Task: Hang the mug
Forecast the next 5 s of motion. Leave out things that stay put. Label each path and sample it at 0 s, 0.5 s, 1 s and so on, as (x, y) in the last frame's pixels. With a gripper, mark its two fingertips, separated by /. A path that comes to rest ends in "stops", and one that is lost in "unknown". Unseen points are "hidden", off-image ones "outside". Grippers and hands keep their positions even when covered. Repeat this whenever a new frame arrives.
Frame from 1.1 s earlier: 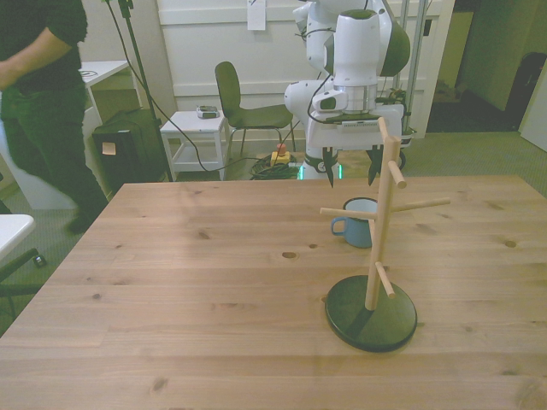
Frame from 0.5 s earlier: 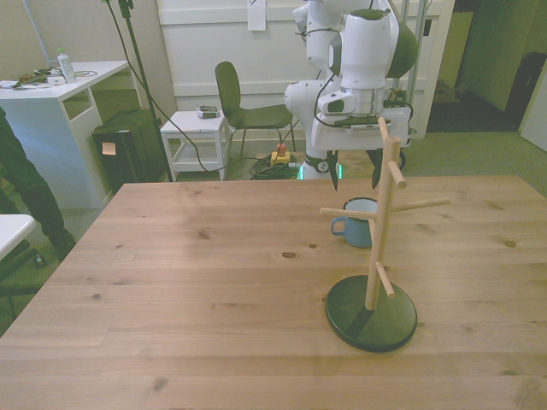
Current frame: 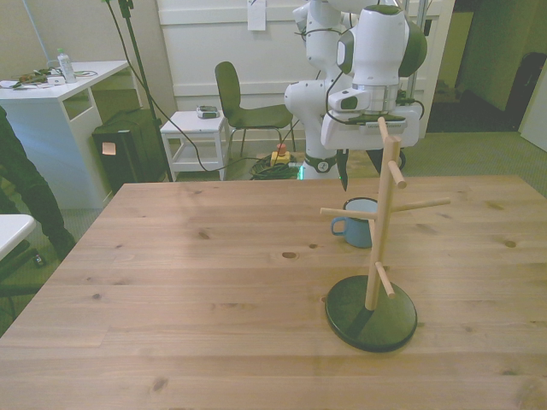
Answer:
blue enamel mug: (358, 222) (358, 222) (358, 222) (358, 222) (358, 222) (361, 223) (366, 224) (368, 218) (370, 183) (376, 121) (383, 104)
gripper: (346, 186)/(380, 185) (359, 192)/(393, 191) (374, 201)/(409, 200) (375, 211)/(410, 210) (378, 220)/(411, 219) (377, 220)/(405, 220) (383, 221)/(394, 221) (387, 221)/(388, 221) (389, 182)/(389, 182) (397, 116)/(397, 116) (406, 99)/(406, 99)

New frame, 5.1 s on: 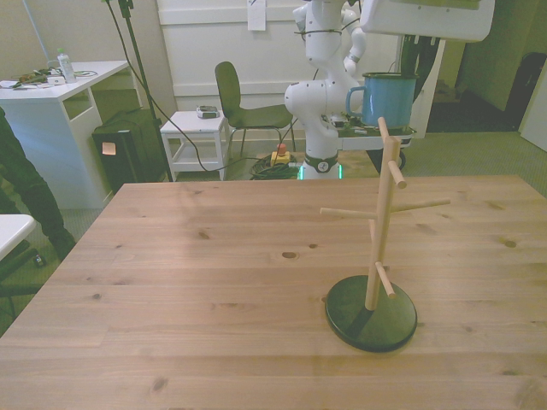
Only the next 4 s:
blue enamel mug: (385, 101) (388, 88) (403, 101) (404, 107) (401, 112) (395, 123) (384, 144) (372, 162) (359, 167)
wooden mug tree with dark base: (379, 244) (379, 244) (379, 244) (378, 243) (376, 242) (375, 241) (375, 240) (373, 239) (368, 238)
gripper: (408, 98)/(408, 98) (414, 85)/(414, 85) (432, 95)/(432, 95) (434, 102)/(434, 102) (426, 105)/(426, 105) (428, 117)/(428, 117) (424, 122)/(424, 122) (417, 120)/(427, 121) (399, 120)/(431, 122)

